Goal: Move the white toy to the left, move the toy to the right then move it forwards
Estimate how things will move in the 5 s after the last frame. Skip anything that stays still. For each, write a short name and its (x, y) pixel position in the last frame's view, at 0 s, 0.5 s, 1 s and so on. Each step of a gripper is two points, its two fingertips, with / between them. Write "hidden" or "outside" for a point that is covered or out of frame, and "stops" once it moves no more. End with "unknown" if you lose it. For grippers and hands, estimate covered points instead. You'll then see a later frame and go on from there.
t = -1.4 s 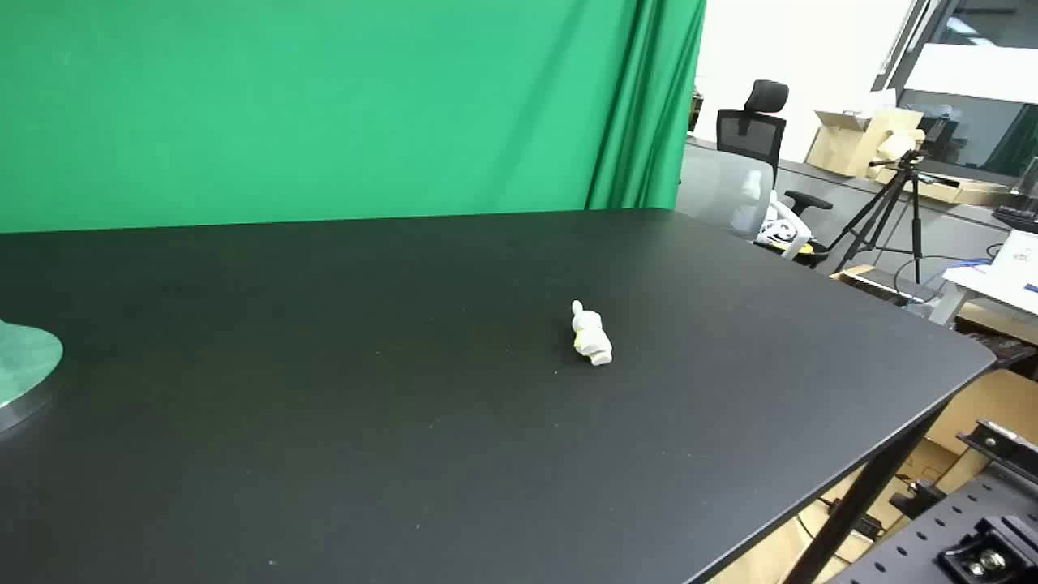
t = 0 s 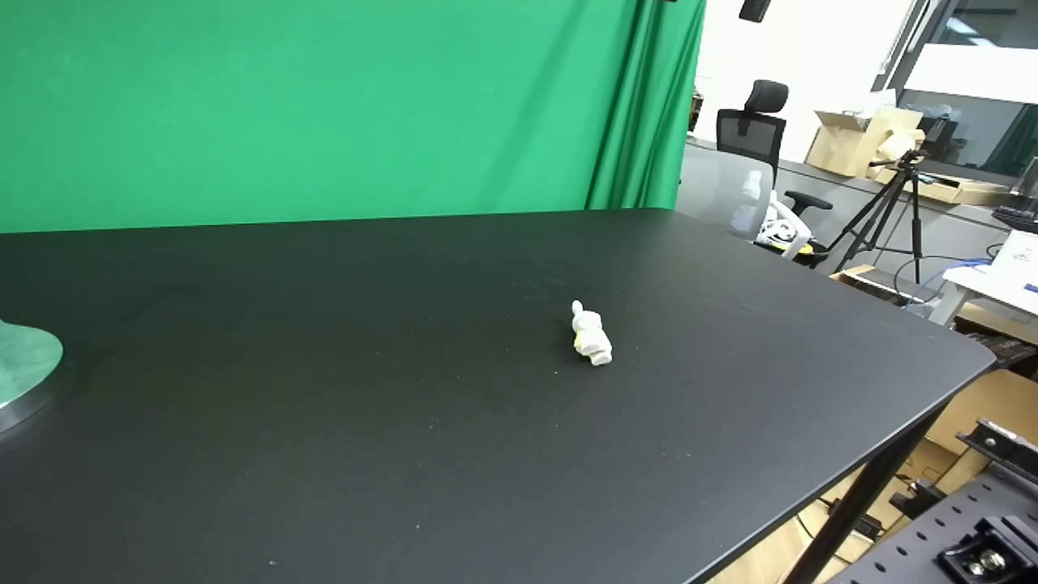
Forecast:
small white toy figure: (590, 334) (590, 334) (590, 334) (590, 334) (590, 334) (590, 334) (590, 334) (584, 331) (569, 324) (555, 318) (536, 320)
gripper: (745, 16)/outside (694, 133)/(626, 129) (673, 225)/(608, 231) (672, 280)/(603, 289) (676, 316)/(600, 321) (675, 322)/(598, 327) (666, 320)/(592, 325) (632, 325)/(570, 329) (599, 330)/(573, 332) (581, 316)/(556, 318) (530, 310)/(504, 314)

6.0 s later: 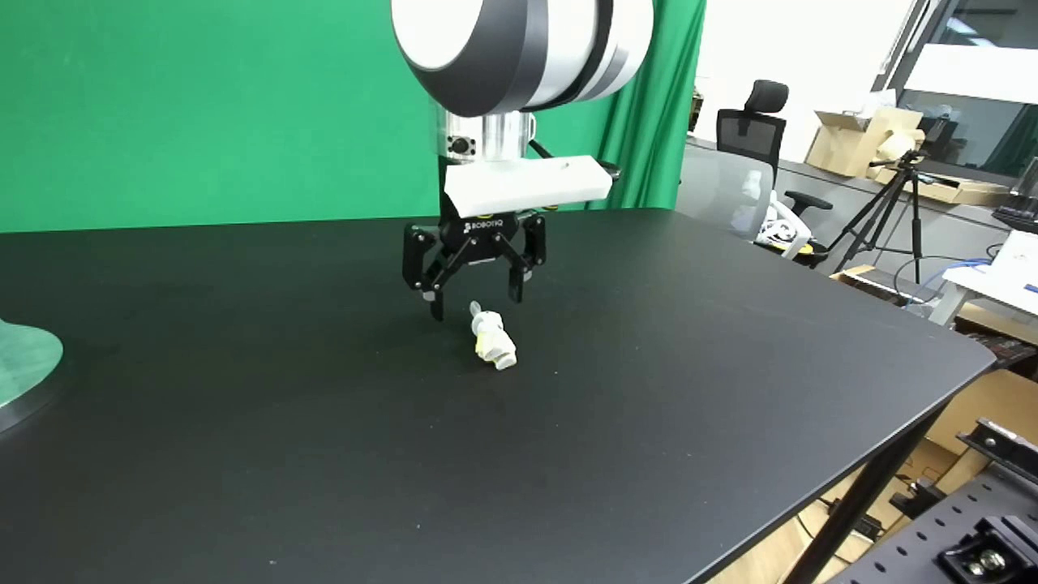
small white toy figure: (491, 337) (491, 337) (491, 337) (496, 337) (505, 324) (517, 310) (530, 300) (544, 289) stops
gripper: (512, 299)/(442, 317) (514, 280)/(444, 300) (536, 302)/(466, 325) (532, 344)/(486, 362) (520, 349)/(498, 357) (547, 306)/(528, 312) (568, 288)/(548, 295) (578, 279)/(532, 295) (575, 244)/(522, 262) (579, 220)/(527, 237) (596, 249)/(548, 265)

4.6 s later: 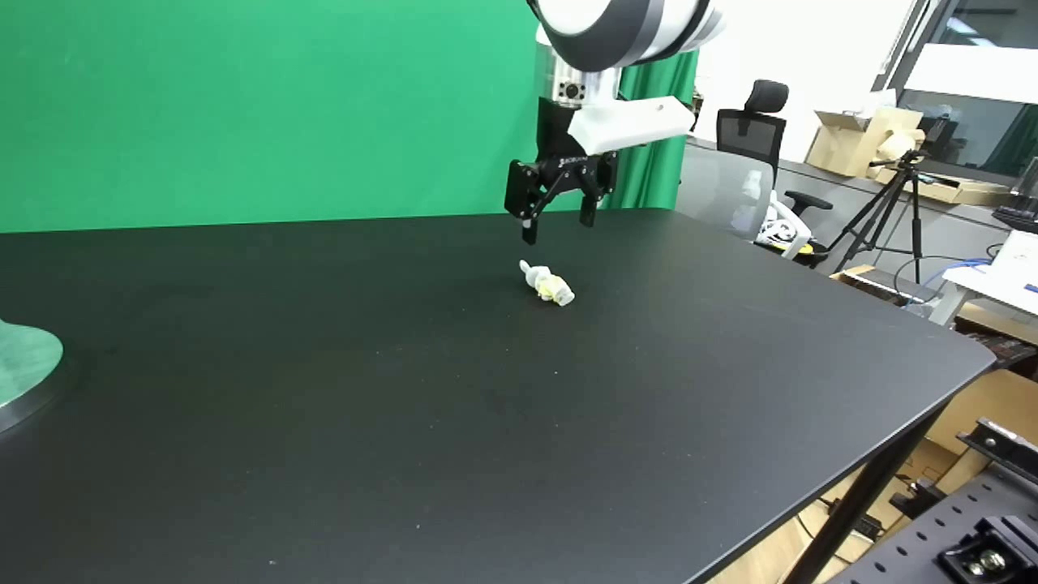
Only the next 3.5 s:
small white toy figure: (548, 286) (548, 286) (548, 286) (552, 286) (558, 287) (589, 312) (611, 331) (616, 336)
gripper: (584, 225)/(533, 242) (596, 255)/(549, 271) (583, 268)/(542, 283) (559, 278)/(542, 284) (560, 280)/(546, 285) (597, 307)/(581, 313) (632, 329)/(606, 337) (654, 301)/(597, 317)

